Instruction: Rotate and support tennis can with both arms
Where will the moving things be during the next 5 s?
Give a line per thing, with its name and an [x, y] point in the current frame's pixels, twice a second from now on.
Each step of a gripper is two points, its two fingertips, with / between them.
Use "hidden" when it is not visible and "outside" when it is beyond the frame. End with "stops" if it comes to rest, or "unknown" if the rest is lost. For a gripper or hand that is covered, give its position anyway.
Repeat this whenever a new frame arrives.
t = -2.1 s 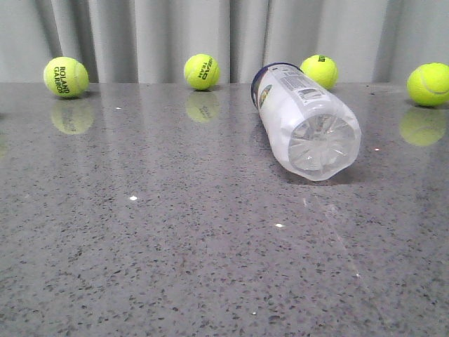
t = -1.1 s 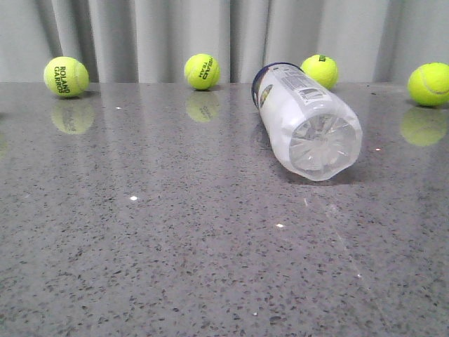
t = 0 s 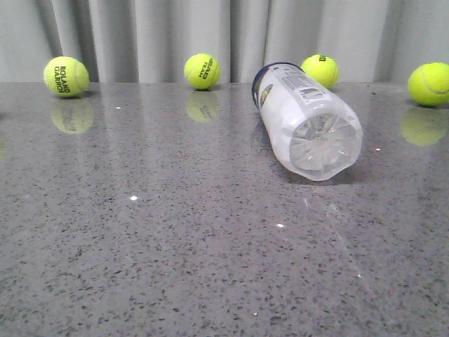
white tennis ball can: [303, 118] [303, 118] [303, 118] [303, 118] [303, 118] [305, 114] [302, 101] [276, 60] [231, 69] [229, 104] [229, 110]
robot's right gripper: outside outside outside [332, 60]/[389, 77] [295, 112]/[346, 128] [292, 132]/[340, 147] [287, 111]/[326, 120] [264, 95]/[271, 79] [231, 127]/[223, 103] [229, 156]/[221, 133] [227, 160]/[221, 133]

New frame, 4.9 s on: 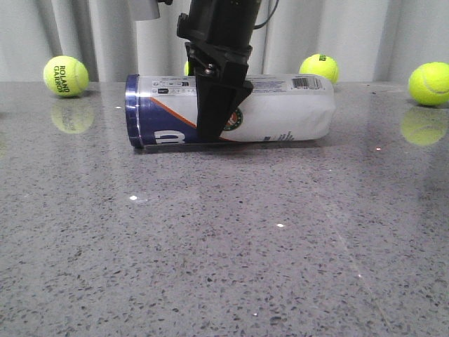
robot's left gripper: outside outside outside outside outside outside outside outside outside [59, 47]/[101, 17] [138, 102]/[167, 68]
robot's right gripper: [227, 160]/[221, 133] [227, 131]/[221, 105] [233, 36]/[271, 34] [327, 74]/[350, 75] outside outside outside outside stops

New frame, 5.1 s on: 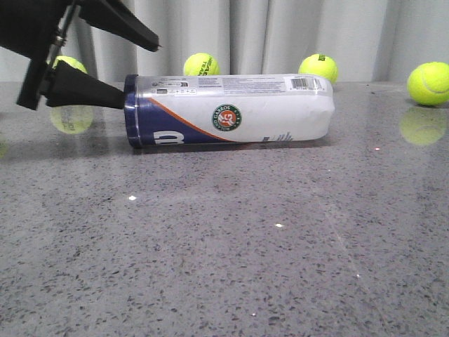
white tennis ball can: [229, 110] [232, 110] [234, 109] [236, 78] [237, 48] [193, 26] [139, 7] [138, 21] [137, 35] [140, 46] [157, 45]
robot's left gripper: [146, 109]/[173, 73] [177, 124]/[202, 87] [193, 115]/[212, 83] [207, 85]/[209, 80] [216, 40]/[217, 36] outside outside outside outside outside outside

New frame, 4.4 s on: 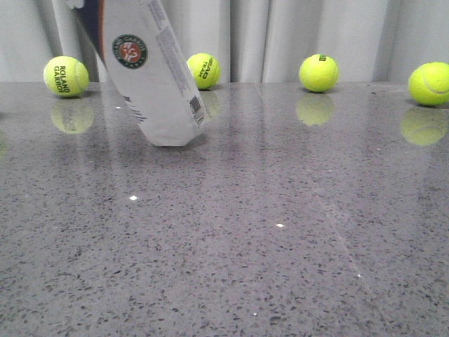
white tennis ball can: [137, 46] [153, 45] [170, 43] [183, 42] stops

